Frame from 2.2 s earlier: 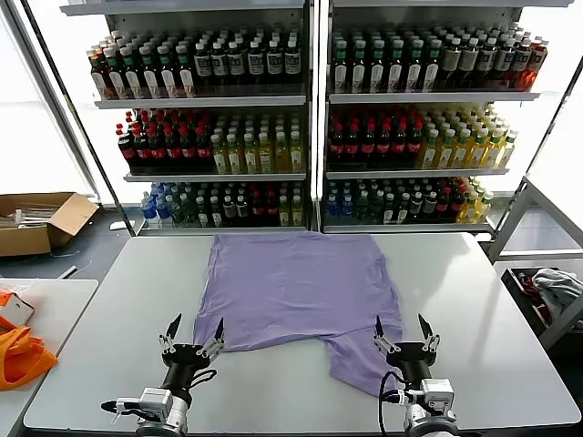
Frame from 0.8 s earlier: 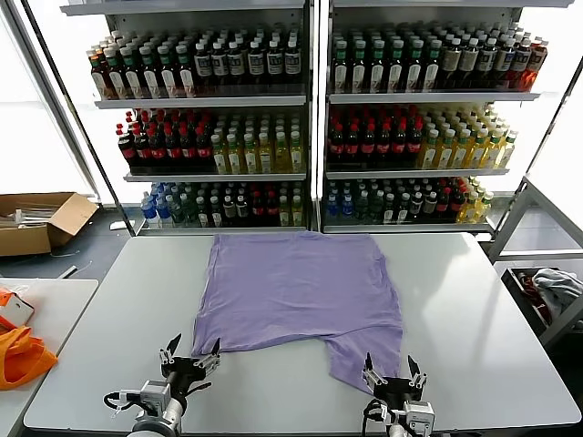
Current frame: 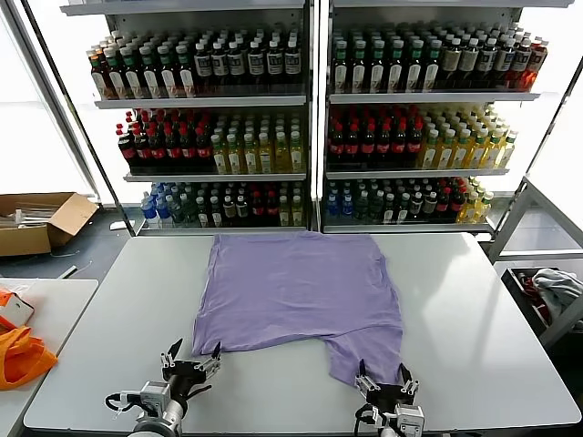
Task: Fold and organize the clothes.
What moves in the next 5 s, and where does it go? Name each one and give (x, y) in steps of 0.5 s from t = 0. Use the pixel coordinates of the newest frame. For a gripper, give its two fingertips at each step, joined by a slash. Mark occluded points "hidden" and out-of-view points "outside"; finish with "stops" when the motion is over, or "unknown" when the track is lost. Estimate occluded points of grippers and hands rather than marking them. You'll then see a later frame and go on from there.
purple T-shirt: (302, 296) (302, 296) (302, 294) (302, 293) (302, 286) (301, 275) stops
robot's left gripper: (185, 340)/(221, 342) (198, 343)/(221, 345) (214, 346)/(217, 347) (211, 336)/(214, 336) (209, 309)/(211, 309) (216, 285)/(217, 285) (222, 278)/(223, 278) (217, 274)/(223, 274) (201, 276)/(227, 278) (197, 284)/(230, 286) (191, 287)/(225, 289)
robot's right gripper: (400, 370)/(361, 367) (393, 371)/(369, 368) (381, 368)/(378, 367) (382, 347)/(379, 347) (386, 304)/(383, 304) (376, 272)/(373, 272) (367, 266)/(365, 266) (366, 256)/(358, 256) (381, 258)/(354, 254) (408, 280)/(374, 276) (419, 290)/(385, 287)

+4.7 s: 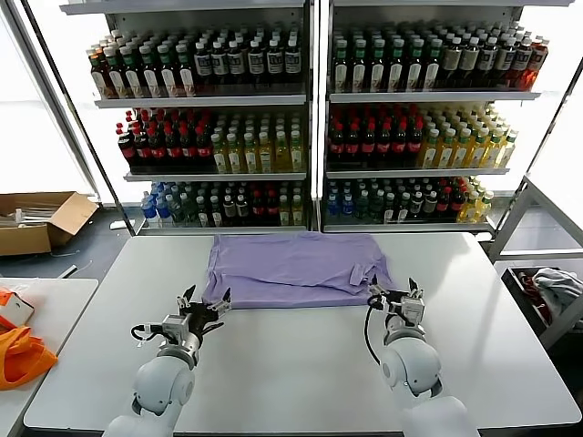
purple T-shirt: (299, 271) (299, 271) (299, 271) (299, 273) (299, 278) (298, 296) (300, 317) (301, 334) stops
robot's left gripper: (196, 285)/(229, 287) (192, 289)/(225, 290) (193, 296)/(225, 297) (210, 303)/(223, 303) (212, 307)/(214, 307) (196, 320)/(199, 321) (197, 360)/(200, 360) (191, 367)/(200, 368) (176, 344)/(209, 346) (183, 325)/(221, 329) (201, 292)/(234, 300)
robot's right gripper: (415, 285)/(381, 282) (419, 292)/(384, 289) (405, 298)/(377, 296) (393, 303)/(385, 303) (390, 303)/(388, 303) (398, 334)/(394, 334) (402, 382)/(399, 382) (420, 387)/(395, 385) (426, 358)/(384, 359) (407, 325)/(369, 326) (384, 269)/(350, 273)

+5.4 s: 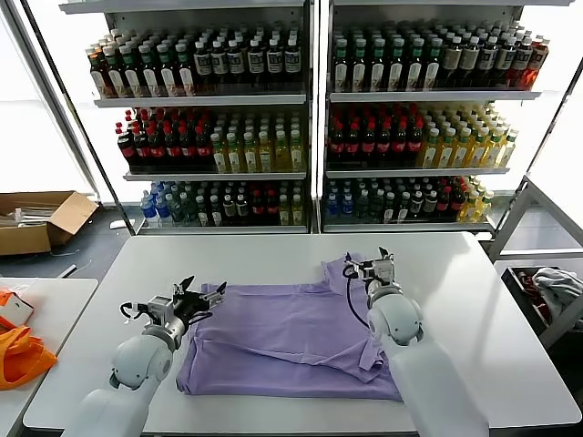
purple T-shirt: (302, 337) (302, 337) (302, 337) (302, 337) (301, 336) (300, 335) (299, 334) (297, 339) (296, 346) (296, 353) (298, 357)
robot's left gripper: (194, 274)/(225, 278) (191, 273)/(221, 277) (192, 279)/(222, 283) (194, 285)/(223, 288) (209, 288)/(222, 290) (220, 284)/(222, 285) (216, 273)/(218, 273) (208, 279)/(210, 280) (211, 296)/(213, 297) (210, 315)/(212, 316) (207, 330)/(209, 330)
robot's right gripper: (379, 244)/(348, 248) (375, 246)/(346, 248) (368, 257)/(339, 258) (368, 265)/(339, 267) (363, 271)/(350, 272) (359, 271)/(357, 271) (361, 255)/(359, 255) (368, 270)/(366, 270) (389, 298)/(387, 297) (393, 317)/(390, 317) (392, 329)/(389, 329)

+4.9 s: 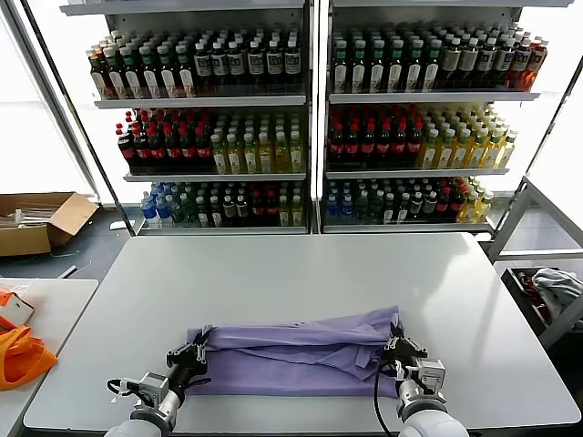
purple T-shirt: (298, 357) (298, 357) (298, 358) (298, 358) (298, 358) (293, 356) (226, 348) (158, 339) (171, 340) (186, 341) (191, 341)
robot's left gripper: (208, 328)/(210, 329) (206, 330)/(210, 331) (189, 321)/(214, 327) (178, 336)/(215, 338) (186, 348)/(211, 348) (195, 347)/(199, 347) (122, 318)/(125, 318) (44, 298)/(47, 298) (156, 308)/(158, 309) (221, 316)/(223, 317) (229, 316)/(238, 318)
robot's right gripper: (392, 328)/(390, 328) (387, 336)/(384, 336) (403, 334)/(381, 334) (410, 316)/(370, 316) (412, 310)/(372, 310) (415, 307)/(374, 306) (411, 302)/(371, 301) (412, 302)/(371, 301) (418, 304)/(377, 303) (422, 312)/(380, 309) (418, 316)/(376, 313)

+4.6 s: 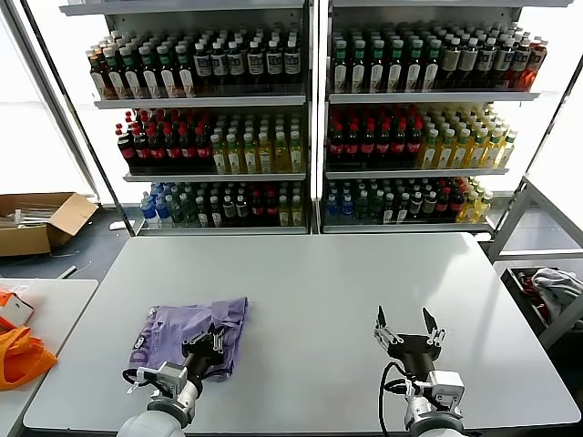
purple T-shirt: (189, 341) (191, 341) (194, 341) (196, 341) (196, 341) (196, 341) (196, 341) (196, 341) (190, 340) (144, 329) (118, 314)
robot's left gripper: (225, 317)/(227, 317) (231, 317)/(244, 320) (243, 318)/(275, 322) (180, 301)/(216, 301) (123, 316)/(161, 315) (132, 324)/(169, 323) (138, 328)/(173, 327) (148, 335)/(173, 332) (158, 331)/(163, 331) (106, 313)/(109, 312) (91, 283)/(94, 283)
robot's right gripper: (422, 314)/(379, 311) (417, 316)/(374, 314) (413, 318)/(371, 316) (403, 311)/(362, 311) (397, 310)/(357, 311) (395, 313)/(355, 314) (396, 315)/(356, 316) (396, 316)/(356, 317) (397, 312)/(357, 312) (397, 310)/(357, 310) (402, 311)/(362, 310)

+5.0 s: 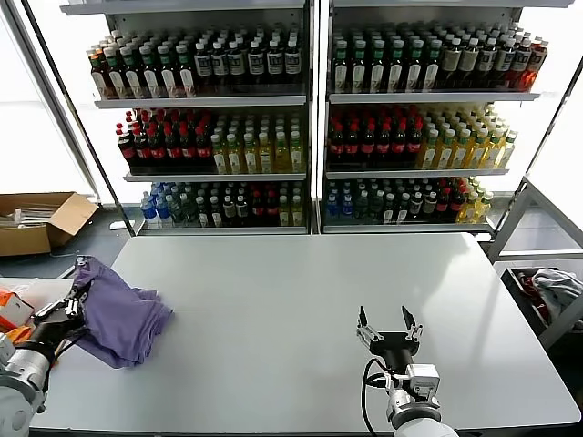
purple T-shirt: (118, 314) (207, 330) (239, 336) (259, 339) (259, 339) (268, 338) (291, 335) (331, 325) stops
robot's left gripper: (91, 283)/(94, 283) (237, 314)/(239, 314) (289, 315)/(302, 316) (249, 301)/(283, 306) (194, 299)/(232, 301) (179, 300)/(217, 301) (178, 299)/(216, 299) (183, 303)/(222, 303) (182, 301)/(220, 301) (176, 300)/(215, 299) (175, 305)/(214, 303)
robot's right gripper: (402, 311)/(362, 310) (410, 321)/(369, 319) (401, 328)/(360, 326) (365, 331)/(329, 328) (321, 329)/(293, 325) (305, 332)/(297, 331) (334, 326)/(332, 326) (377, 318)/(370, 318) (377, 288)/(348, 291) (339, 285)/(305, 296) (332, 294)/(300, 304)

